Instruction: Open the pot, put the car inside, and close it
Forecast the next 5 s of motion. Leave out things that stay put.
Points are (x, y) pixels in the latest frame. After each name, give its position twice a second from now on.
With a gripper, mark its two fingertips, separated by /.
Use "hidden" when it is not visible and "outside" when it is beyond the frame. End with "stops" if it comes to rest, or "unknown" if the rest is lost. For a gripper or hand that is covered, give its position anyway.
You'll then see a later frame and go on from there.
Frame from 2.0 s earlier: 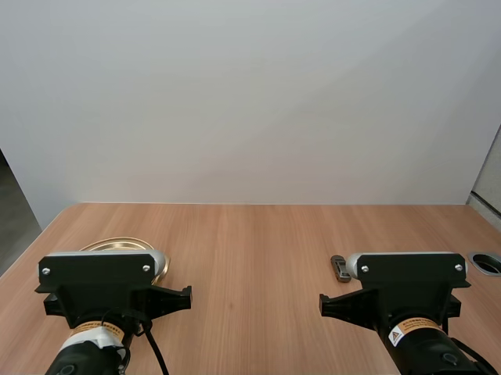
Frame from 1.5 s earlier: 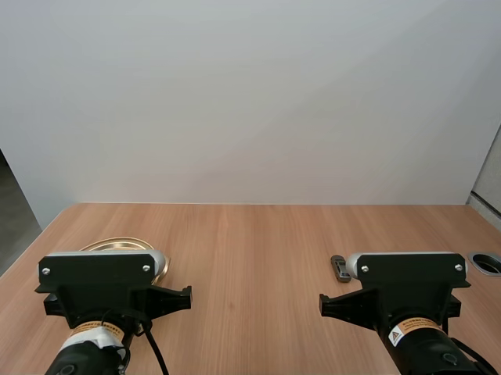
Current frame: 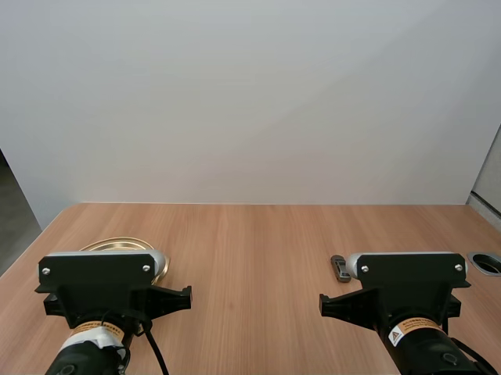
robot's left gripper: (141, 266)/(141, 266) (141, 266)/(141, 266) (141, 266)/(141, 266) (141, 266)/(141, 266) (142, 266)/(142, 266) (128, 237)/(128, 237) (82, 218)/(82, 218) (70, 194)/(70, 194) (46, 229)/(50, 231) (63, 231)/(103, 257) (86, 241)/(124, 261)
robot's right gripper: (369, 277)/(369, 277) (369, 277)/(369, 277) (369, 277)/(369, 277) (369, 277)/(369, 277) (367, 277)/(367, 277) (381, 258)/(381, 258) (427, 191)/(427, 191) (406, 219)/(406, 219) (381, 228)/(381, 228) (374, 233)/(374, 233) (377, 244)/(377, 244)

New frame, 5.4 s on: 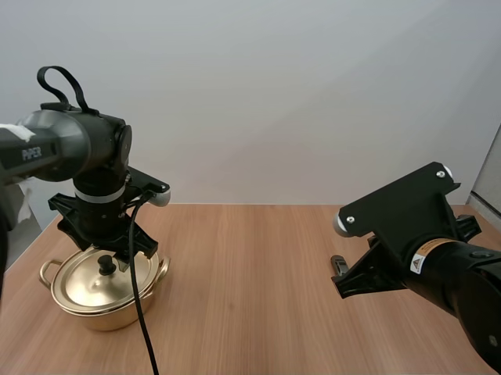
gold pot lid with black knob: (105, 274) (105, 274) (105, 274) (105, 274) (105, 274) (108, 273) (113, 250) (114, 199) (108, 106) (102, 13) (99, 9)
robot's left gripper: (89, 246)/(127, 265) (79, 256)/(122, 265) (74, 251)/(118, 258) (76, 250)/(118, 257) (81, 259)/(121, 266) (102, 260)/(118, 262) (101, 258)/(117, 260) (111, 188)/(128, 191) (90, 59)/(116, 66) outside outside
robot's right gripper: (377, 244)/(377, 244) (376, 244)/(376, 244) (376, 245)/(376, 245) (376, 245)/(376, 245) (376, 245)/(376, 245) (376, 245)/(376, 245) (378, 250)/(378, 250) (380, 249)/(413, 239) (353, 236)/(397, 225) (342, 239)/(382, 226) (349, 237)/(387, 220)

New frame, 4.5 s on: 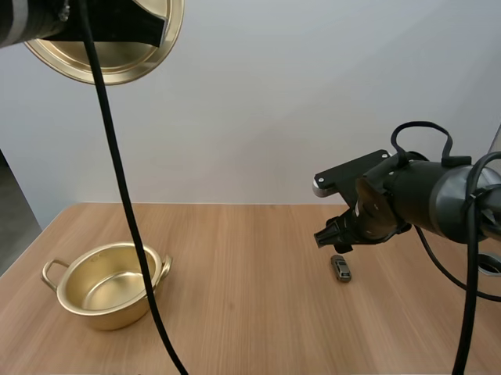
gold pot lid with black knob: (102, 13) (99, 9) (98, 8) (97, 8) (96, 14) (94, 23) stops
robot's left gripper: outside outside outside outside outside outside/(96, 8) stops
robot's right gripper: (342, 239)/(382, 226) (349, 237)/(387, 220) (354, 244)/(392, 226) (347, 236)/(381, 221) (337, 247)/(372, 231) (343, 250)/(380, 240) (337, 251)/(370, 244) (337, 253)/(368, 244) (330, 254)/(360, 247) (328, 266)/(358, 259) (334, 273)/(350, 268)

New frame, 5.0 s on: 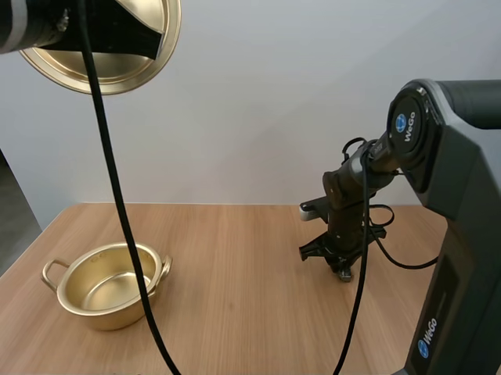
gold pot lid with black knob: (97, 23) (95, 16) (92, 8) hidden (20, 0) (30, 0) (41, 25) (45, 67) (81, 177) (108, 255) (113, 266)
small gray toy car: (342, 269) (303, 216) (265, 162) (148, 222) (112, 262) (122, 276) (124, 280) (125, 284) (125, 286) (125, 287) hidden
robot's left gripper: outside/(98, 6) outside/(101, 5) outside outside outside outside outside (11, 51)/(48, 59) (71, 178)/(93, 181) (101, 248)/(118, 249) (103, 253)/(120, 254)
robot's right gripper: (334, 273)/(350, 268) (337, 253)/(352, 248) (247, 163)/(263, 157) (116, 217)/(131, 206) (93, 265)/(105, 251) (104, 279)/(115, 265) (102, 282)/(117, 262) (156, 194)/(156, 194) (258, 114)/(258, 114) (304, 68)/(304, 68) (307, 63)/(307, 63)

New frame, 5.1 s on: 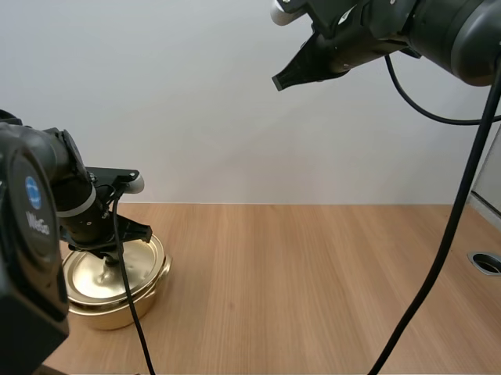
robot's left gripper: (104, 253)/(120, 255) (105, 260)/(121, 261) (104, 258)/(120, 259) (102, 261)/(121, 263) (98, 259)/(129, 262) (93, 226)/(134, 229) (109, 149)/(155, 154) (117, 90)/(182, 93) (73, 107)/(162, 122) (103, 138)/(130, 143) (124, 176)/(124, 176)
robot's right gripper: (307, 65)/(307, 65) (307, 65)/(307, 65) (307, 65)/(307, 65) (307, 65)/(307, 65) (307, 67)/(307, 67) (308, 67)/(308, 67) (311, 56)/(311, 56) (307, 51)/(307, 51) (307, 68)/(307, 68) (351, 99)/(351, 99) (383, 84)/(383, 84)

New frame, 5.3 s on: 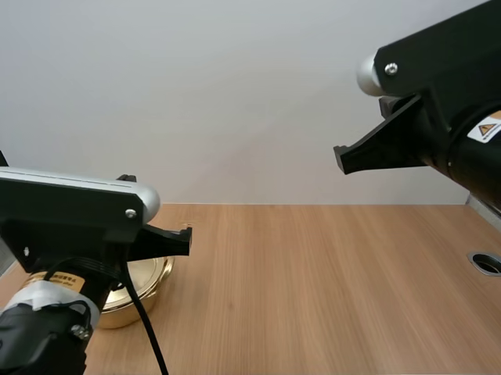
robot's left gripper: (130, 188)/(130, 188) (146, 231)/(146, 231) (154, 253)/(154, 253) (154, 266)/(154, 266) stops
robot's right gripper: (387, 107)/(387, 107) (384, 168)/(384, 168) (378, 195)/(378, 195) (366, 233)/(366, 233) (355, 257)/(355, 257) (363, 247)/(363, 247) (363, 246)/(363, 246) (363, 246)/(363, 246) (368, 247)/(368, 247) (365, 267)/(365, 267) (364, 277)/(364, 277)

